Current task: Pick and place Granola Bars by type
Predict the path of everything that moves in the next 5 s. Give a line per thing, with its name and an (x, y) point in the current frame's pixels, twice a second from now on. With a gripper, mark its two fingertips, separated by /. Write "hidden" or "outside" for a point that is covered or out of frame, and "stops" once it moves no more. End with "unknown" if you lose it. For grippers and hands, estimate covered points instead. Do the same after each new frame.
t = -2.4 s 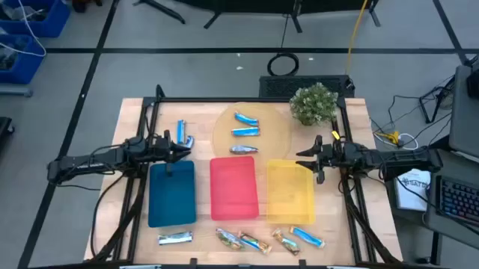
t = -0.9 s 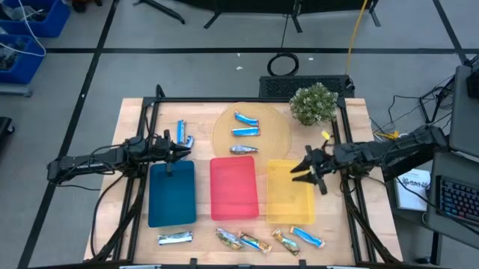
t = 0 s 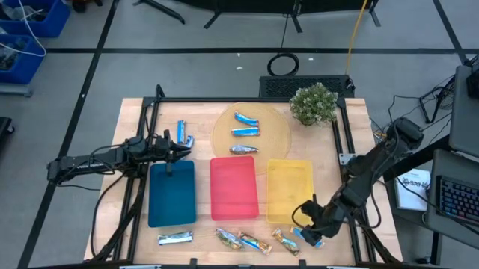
blue granola bar: (308, 237) (308, 237) (307, 239) (306, 240) (305, 241) (304, 243) (302, 243) (299, 230) (296, 209) (294, 181) (290, 177)
robot's right gripper: (308, 241)/(312, 237) (316, 244)/(321, 240) (313, 246)/(318, 242) (308, 249)/(313, 246) (305, 246)/(309, 242) (305, 250)/(309, 247) (303, 250)/(303, 250) (300, 249)/(300, 249) (292, 204)/(292, 204) (296, 181)/(296, 181) (295, 173)/(297, 169)

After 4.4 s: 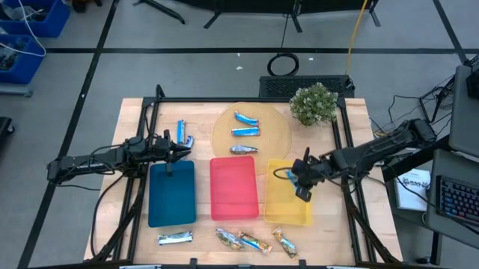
blue granola bar: (295, 182) (291, 178) (289, 176) (289, 176) (289, 176) (289, 176) (289, 176) (289, 176) (289, 176) (301, 177) (294, 198)
yellow tray: (288, 192) (288, 192) (288, 192) (288, 192) (288, 192) (288, 192) (288, 192) (288, 192) (288, 192) (300, 196) (306, 198)
robot's right gripper: (296, 183)/(296, 183) (296, 172)/(296, 170) (279, 188)/(281, 182) (276, 216)/(274, 207) (274, 241)/(275, 232) (284, 260)/(286, 254) (293, 257)/(296, 252) (296, 256)/(299, 251) (291, 252)/(294, 247) (290, 256)/(293, 251) (290, 254)/(291, 253)

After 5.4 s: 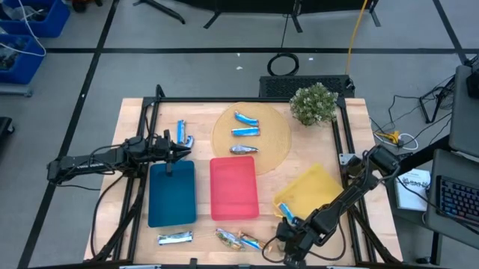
blue granola bar: (289, 215) (289, 215) (289, 216) (290, 216) (290, 217) (290, 217) (289, 208) (289, 202) (291, 201) (289, 203) (280, 209)
gold and silver granola bar: hidden hidden hidden hidden hidden (306, 204) (304, 196) (304, 191) (306, 190) (304, 191) (294, 197)
yellow tray: (310, 200) (310, 200) (310, 200) (310, 200) (310, 200) (310, 200) (309, 191) (309, 185) (310, 184) (308, 186) (298, 192)
robot's right gripper: (285, 250)/(285, 250) (295, 223)/(295, 223) (313, 214)/(313, 214) (315, 207)/(315, 207) (311, 211)/(313, 206) (312, 197)/(314, 194) (311, 182)/(311, 182) (306, 181)/(306, 181) (331, 183)/(331, 183) (322, 175)/(322, 175) (311, 184)/(311, 184)

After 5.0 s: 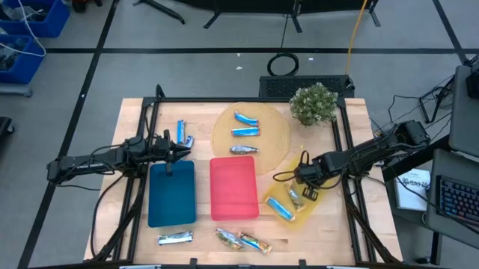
blue granola bar: (280, 209) (283, 219) (283, 219) (283, 219) (283, 219) (282, 220) (280, 221) (280, 221) (280, 221) hidden hidden
gold and silver granola bar: (294, 197) (296, 203) (296, 203) (296, 203) (296, 203) (295, 204) stops
yellow tray: (298, 192) (299, 200) (299, 200) (299, 200) (299, 200) (298, 200) stops
robot's right gripper: (311, 184)/(311, 184) (304, 188)/(305, 187) (275, 206)/(274, 203) (265, 238)/(265, 237) (264, 255)/(264, 254) (261, 252)/(262, 244) (260, 250)/(261, 242) (261, 250)/(262, 243) (261, 252)/(262, 245) (259, 251)/(260, 244) (274, 220)/(275, 212)

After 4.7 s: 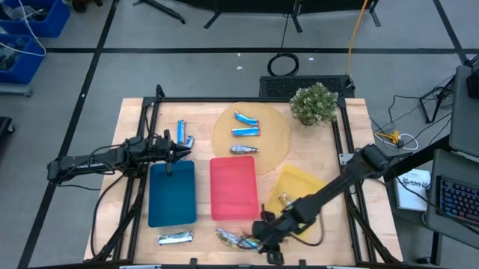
blue granola bar: hidden hidden hidden (293, 216) (298, 208) stops
gold and silver granola bar: (292, 208) (295, 205) (298, 202) (301, 200) (301, 189) stops
yellow tray: (293, 203) (296, 200) (299, 197) (302, 194) (303, 183) stops
robot's left gripper: (191, 149)/(191, 152) (191, 149)/(191, 152) (191, 149)/(191, 152) (191, 149)/(191, 152) (191, 149)/(191, 152) (191, 149)/(191, 152) (191, 149)/(191, 152) (191, 149)/(191, 152) (191, 149)/(191, 152) (189, 144)/(189, 146) (199, 168)/(198, 171)
robot's right gripper: (259, 251)/(258, 243) (286, 203)/(287, 198) (309, 191)/(309, 191) (325, 172)/(325, 172) (314, 156)/(314, 156) (294, 159)/(294, 159) (284, 172)/(284, 172) (278, 185)/(278, 185) (291, 176)/(291, 176) (301, 163)/(301, 163) (302, 162)/(302, 162)

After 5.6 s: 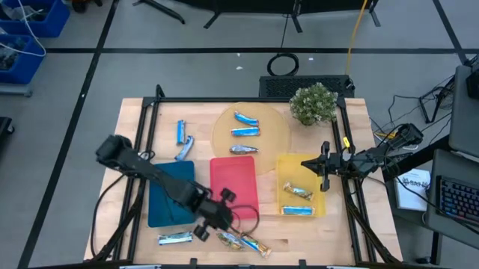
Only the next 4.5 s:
gold and silver granola bar: (230, 239) hidden hidden hidden hidden hidden hidden hidden (257, 234) (285, 199)
robot's left gripper: (228, 221)/(226, 224) (232, 243)/(230, 246) (237, 244)/(231, 251) (238, 242)/(232, 249) (239, 235)/(234, 242) (237, 238)/(233, 245) (237, 244)/(236, 245) (237, 248)/(237, 248) (263, 235)/(263, 235) (293, 196)/(293, 196)

